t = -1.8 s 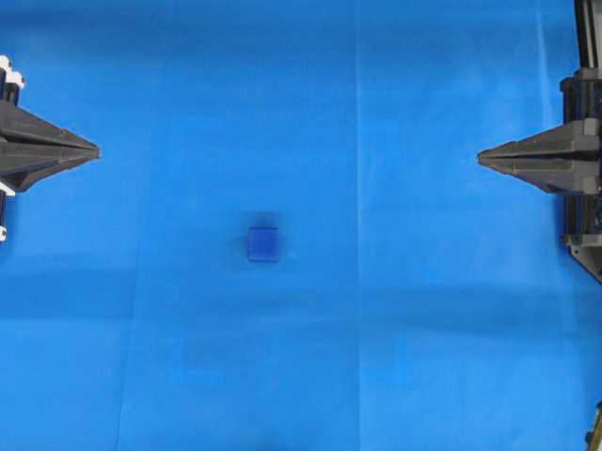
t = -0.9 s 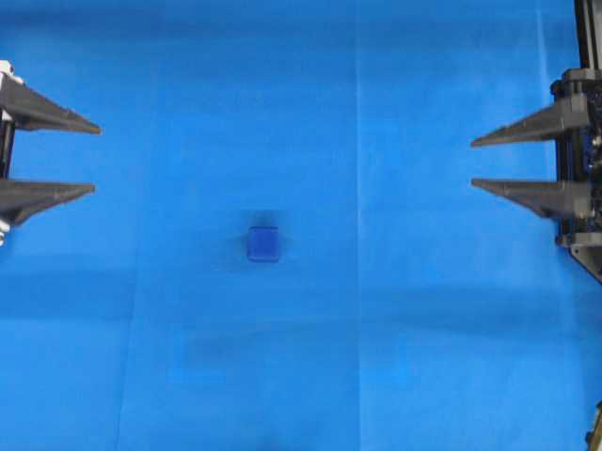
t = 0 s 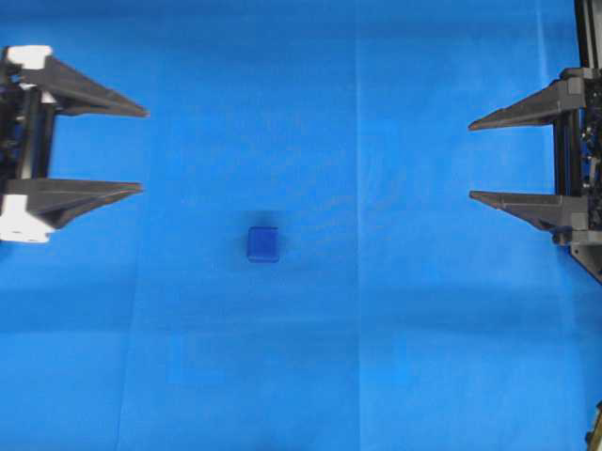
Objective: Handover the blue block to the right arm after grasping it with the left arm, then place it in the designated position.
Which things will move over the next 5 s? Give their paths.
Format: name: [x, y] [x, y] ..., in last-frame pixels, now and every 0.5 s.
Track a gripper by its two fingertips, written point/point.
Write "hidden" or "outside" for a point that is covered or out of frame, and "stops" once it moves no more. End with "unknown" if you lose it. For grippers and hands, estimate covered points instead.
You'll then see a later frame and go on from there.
robot's left gripper: [141, 106]/[130, 197] [252, 119]/[245, 210] [281, 143]/[276, 228] [278, 184]/[274, 266] [274, 193]/[271, 272] [273, 194]/[270, 273] [273, 194]/[270, 273] [272, 199]/[269, 275] [268, 213]/[267, 281] [274, 217]/[276, 278] [270, 222]/[271, 278]
robot's right gripper: [482, 203]/[474, 118] [481, 202]/[474, 117] [481, 202]/[474, 117] [480, 202]/[473, 118] [475, 203]/[468, 120] [475, 204]/[468, 120] [475, 203]/[468, 119] [474, 203]/[467, 120] [468, 205]/[461, 122] [464, 206]/[458, 124] [463, 205]/[457, 123]

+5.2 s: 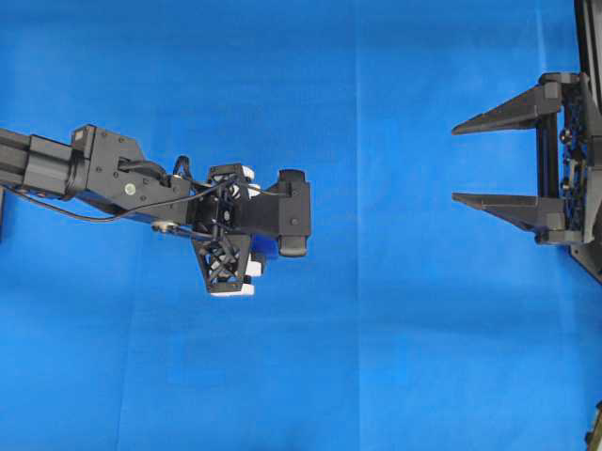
blue block: [263, 244] [262, 244] [262, 239] [263, 230] [262, 222] [262, 222] [263, 221] [269, 213] [264, 196] [249, 181] [247, 179]
robot's left gripper: [270, 234]/[270, 267] [265, 235]/[266, 268] [266, 230]/[266, 265] [273, 216]/[273, 257] [271, 207]/[270, 251] [271, 206]/[270, 251] [272, 206]/[270, 250] [290, 203]/[287, 248] [276, 176]/[270, 226] [264, 161]/[257, 213] [262, 160]/[256, 213]

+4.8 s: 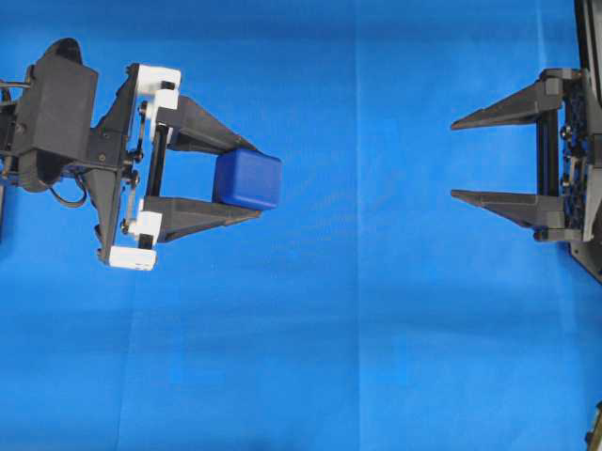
robot's right gripper: [460, 202]/[455, 119] [473, 199]/[474, 109] [474, 198]/[486, 125] [472, 201]/[485, 139] [472, 201]/[485, 139] [472, 201]/[484, 139] [454, 202]/[462, 140] [378, 203]/[374, 144] [283, 216]/[263, 164] [251, 226]/[227, 179] [246, 216]/[229, 181]

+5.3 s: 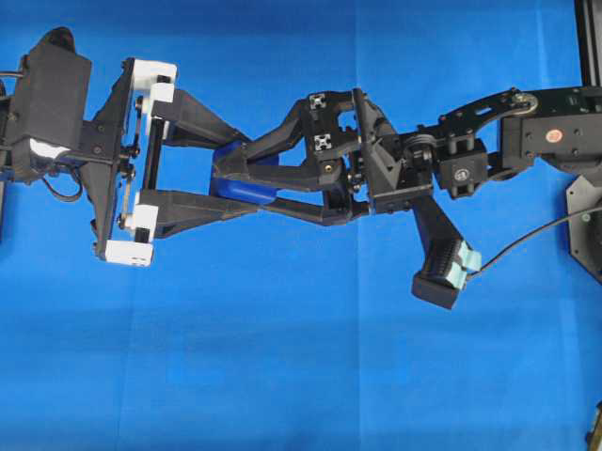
blue block: [245, 174] [244, 173] [250, 173] [301, 166] [369, 156] [367, 164] [371, 157] [381, 147] [384, 146] [386, 148] [390, 157]
robot's left gripper: [260, 154]/[254, 206] [261, 144]/[253, 218] [262, 134]/[252, 228] stops
robot's right gripper: [243, 211]/[228, 182] [243, 209]/[228, 181] [243, 211]/[228, 182] [302, 207]/[292, 178] [363, 191]/[359, 158] [361, 202]/[355, 155] [361, 192]/[356, 135] [371, 177]/[370, 124] stops

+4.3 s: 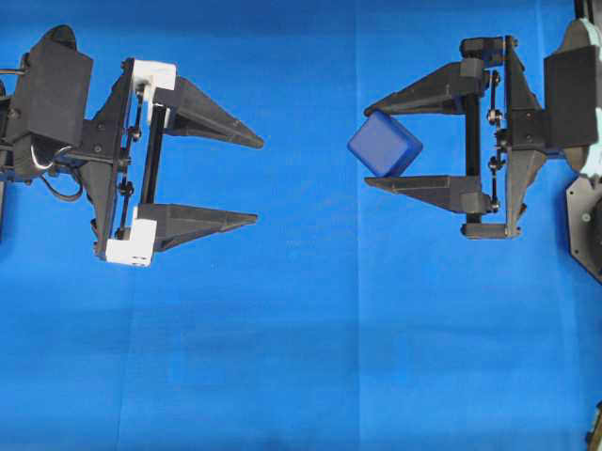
blue block: [385, 145] [388, 154] [392, 163] [398, 173] [401, 189] [352, 211] [294, 238] [271, 254] [268, 256] [271, 254] [278, 254]
robot's right gripper: [371, 176]/[371, 123] [371, 176]/[372, 123] [371, 175]/[373, 123] [383, 203]/[387, 155] [390, 213]/[394, 166] [336, 237]/[339, 193] [277, 269]/[280, 230] [252, 287]/[254, 251] [247, 287]/[250, 252] [247, 286]/[250, 250] [248, 288]/[254, 238]

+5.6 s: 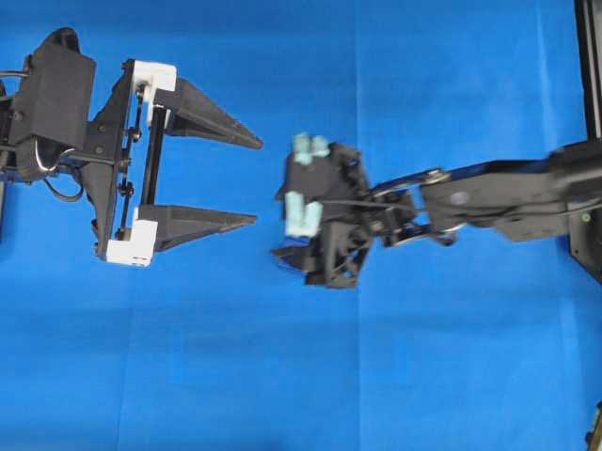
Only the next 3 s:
robot's right gripper: [265, 261]/[273, 206] [326, 221]/[335, 158] [383, 190]/[391, 121] [383, 189]/[392, 120] [386, 187]/[395, 117] [391, 188]/[396, 116] [394, 192]/[396, 117]

